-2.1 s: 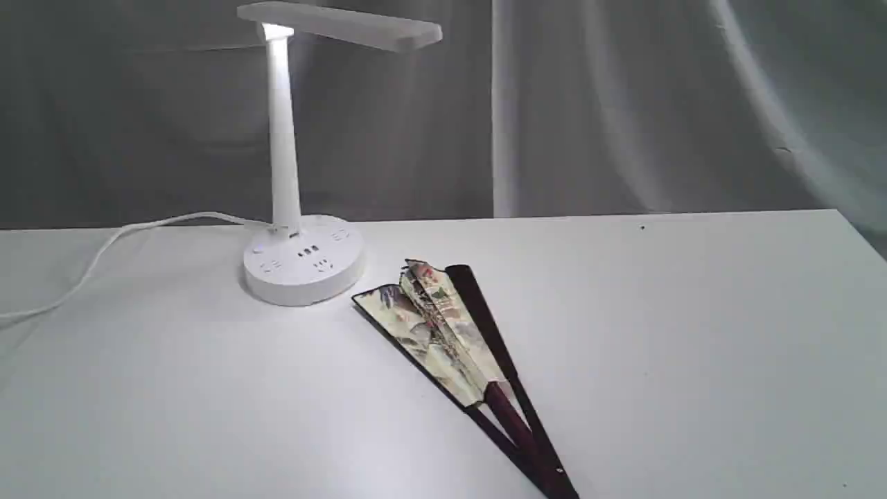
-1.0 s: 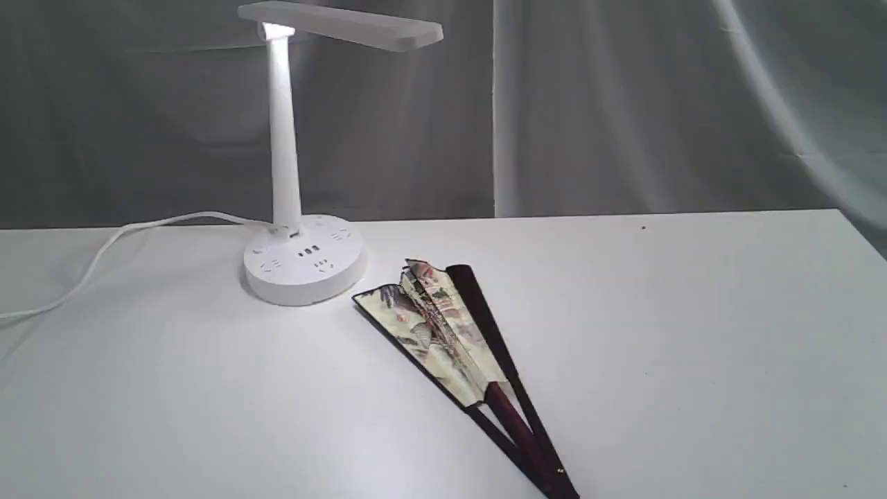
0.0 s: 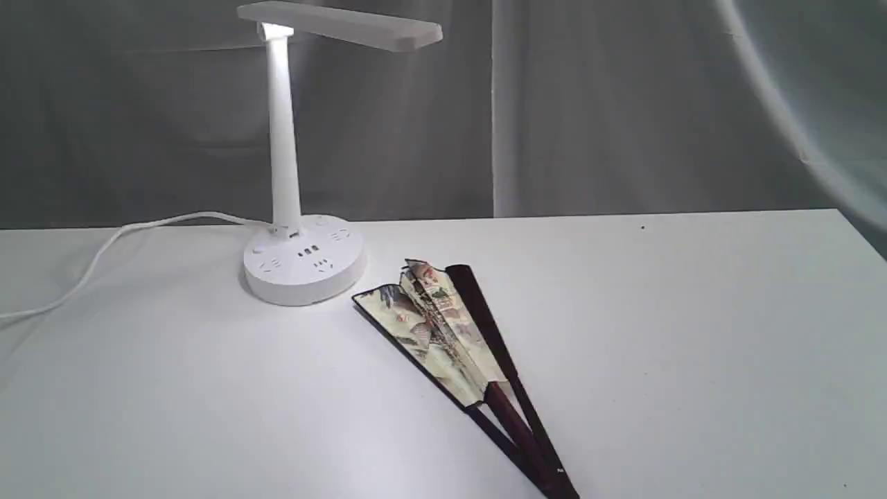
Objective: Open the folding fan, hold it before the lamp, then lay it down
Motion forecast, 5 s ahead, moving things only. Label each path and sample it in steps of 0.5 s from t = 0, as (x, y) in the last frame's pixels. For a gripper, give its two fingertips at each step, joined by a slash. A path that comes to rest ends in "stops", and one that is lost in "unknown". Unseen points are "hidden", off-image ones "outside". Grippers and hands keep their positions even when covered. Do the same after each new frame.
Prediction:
robot's left gripper: outside outside outside (44, 347)/(73, 343) (151, 354)/(176, 354) (193, 363)/(216, 363) (205, 397)/(228, 398) (210, 412)/(232, 412) stops
robot's right gripper: outside outside (874, 383)/outside (773, 374)/(809, 381) (676, 339)/(704, 348) (600, 321)/(620, 334) (549, 346)/(567, 361) (507, 321)/(538, 347) (480, 350)/(511, 375) (462, 354)/(489, 374) (471, 365)/(480, 372)

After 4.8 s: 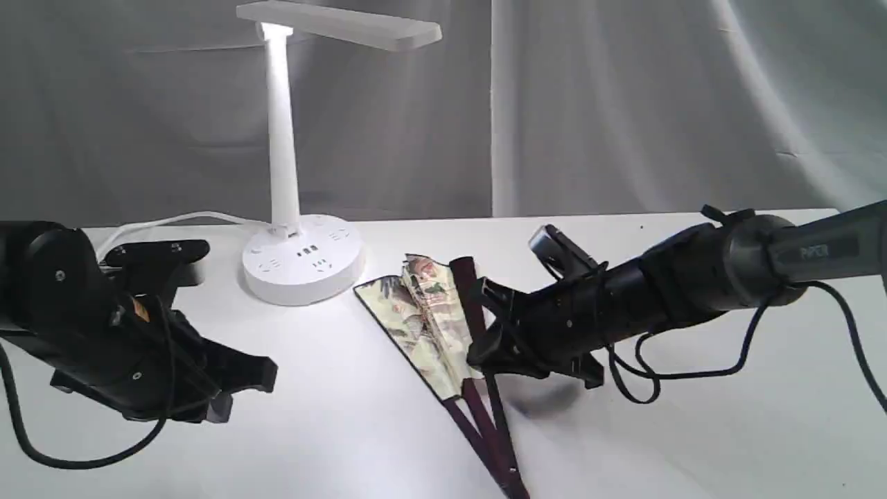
painted folding fan: (448, 355) (459, 351) (449, 340) (450, 329) (450, 319) (498, 307) (508, 295) (510, 290) (510, 289) (510, 288) (516, 283)
robot's left gripper: (213, 411)/(235, 411) (214, 410)/(236, 410) (220, 410)/(242, 408) (272, 379)/(303, 370) (278, 348)/(301, 348) (343, 353)/(382, 357) (370, 323)/(411, 292) (400, 330)/(432, 293) (432, 293)/(459, 255) (451, 286)/(468, 260) (461, 268)/(476, 244)
robot's right gripper: (471, 363)/(481, 371) (477, 366)/(483, 371) (467, 348)/(470, 352) (461, 341)/(464, 345) (475, 324)/(478, 329) (541, 315)/(543, 320) (539, 301)/(541, 307) stops

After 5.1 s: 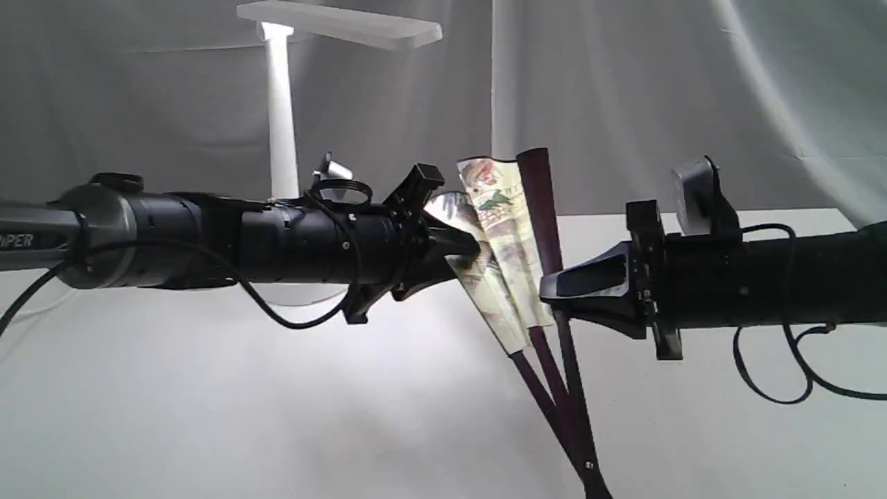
painted folding fan: (517, 281) (523, 288) (516, 301) (475, 287) (438, 263) (440, 265) (442, 265) (442, 265) (442, 265) (444, 270) (445, 276)
robot's left gripper: (463, 267)/(477, 243) (476, 261)/(482, 250) (472, 246)/(473, 244) (431, 223)/(431, 221) (394, 204)/(395, 202) (397, 204)/(397, 201) stops
robot's right gripper: (538, 294)/(540, 299) (539, 302)/(541, 307) (532, 282)/(547, 318) (557, 274)/(584, 306) (639, 284)/(691, 292) (727, 317)/(765, 314) (687, 234)/(716, 229) (678, 247)/(713, 243) (642, 249)/(673, 267) (569, 201)/(587, 245) (544, 238)/(543, 284)

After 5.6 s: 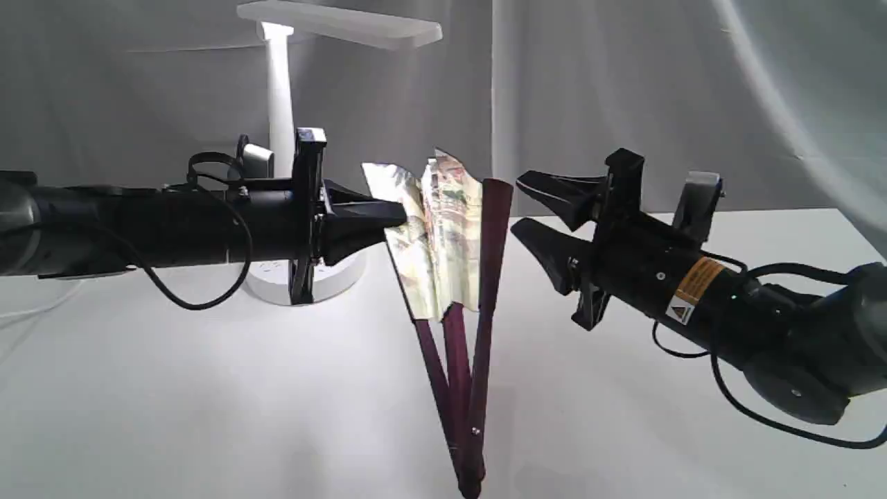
painted folding fan: (448, 284) (444, 288) (443, 292) (453, 296) (454, 274) (445, 249) (433, 233) (425, 235) (422, 233) (416, 232) (406, 239)
robot's left gripper: (405, 222)/(406, 220) (404, 236)/(405, 233) (402, 233)/(403, 231) (412, 235)/(412, 233) (404, 230)/(404, 228) (349, 192)/(350, 190) (296, 196)/(296, 193) (274, 263)/(274, 261) (230, 273)/(230, 270) (213, 280)/(213, 277) (201, 313)/(201, 310)
robot's right gripper: (524, 184)/(520, 230) (509, 211)/(506, 256) (499, 214)/(498, 258) (484, 233)/(484, 252) (502, 224)/(502, 229) (532, 214)/(531, 219) (571, 203)/(570, 208) (581, 204)/(580, 209) (612, 200)/(611, 205) (626, 200)/(625, 205) (627, 199)/(626, 205)

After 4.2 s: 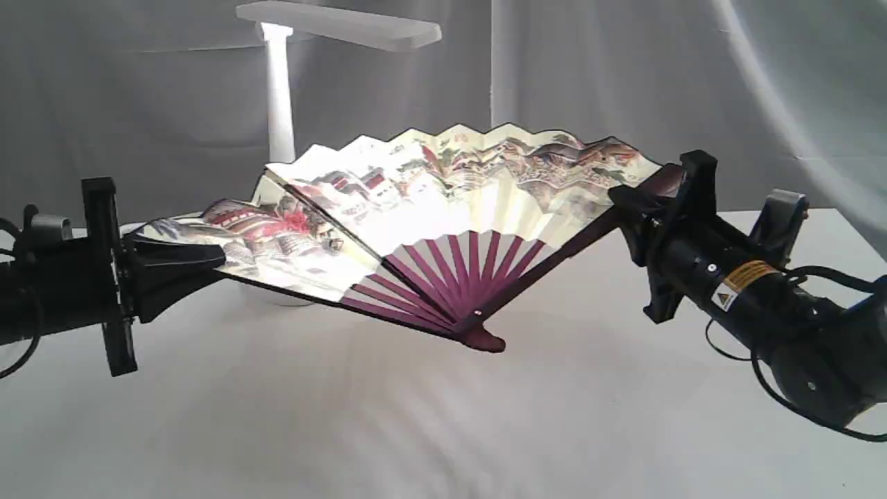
painted folding fan: (423, 229) (412, 235) (402, 241) (403, 225) (403, 205) (402, 186) (402, 166) (403, 139) (404, 137) (405, 139) (407, 146)
robot's left gripper: (224, 266)/(224, 264) (209, 293)/(209, 290) (196, 317)/(196, 314) (194, 312)/(194, 309) (194, 311)/(195, 308) (186, 289)/(186, 286) (172, 256)/(172, 253) (164, 234)/(164, 231) (167, 235)/(166, 231) stops
robot's right gripper: (620, 200)/(620, 205) (627, 199)/(626, 205) (631, 198)/(630, 203) (646, 186)/(645, 191) (657, 186)/(656, 191) (659, 180)/(657, 185) (673, 129)/(670, 135) (686, 90)/(684, 96) stops

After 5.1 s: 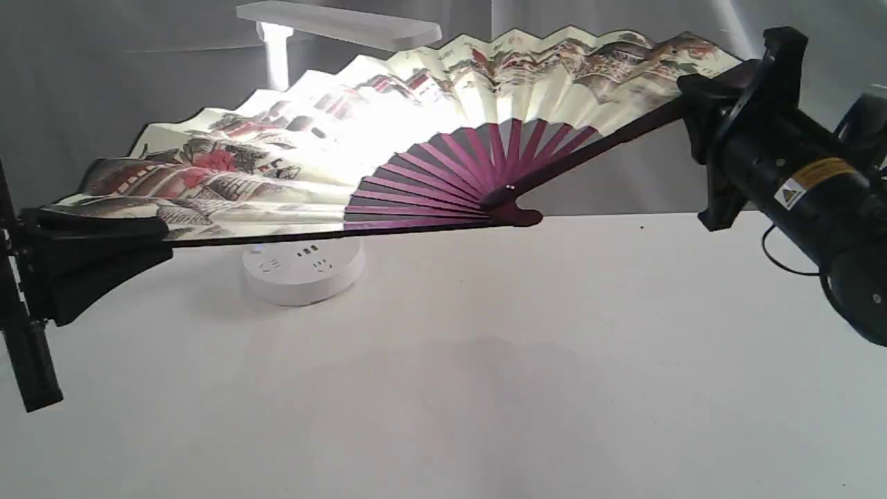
painted folding fan: (407, 147) (409, 148) (408, 148) (406, 147) (404, 149) (402, 175) (413, 225) (436, 274) (455, 300) (473, 326) (489, 350)
robot's left gripper: (171, 240)/(170, 236) (172, 242)/(172, 238) (173, 246)/(172, 242) (168, 238)/(167, 234) (167, 239)/(167, 235) (161, 245)/(161, 241) (178, 292)/(178, 289) (217, 338)/(217, 334) (276, 382)/(276, 378) (275, 411)/(278, 394) (253, 442)/(267, 389)
robot's right gripper: (689, 90)/(687, 97) (690, 90)/(688, 97) (687, 92)/(685, 98) (686, 89)/(684, 95) (685, 93)/(683, 100) (680, 125)/(680, 132) (679, 174)/(679, 180) (681, 228)/(682, 234) (732, 276)/(733, 282) (743, 278)/(753, 311) (729, 278)/(752, 322)

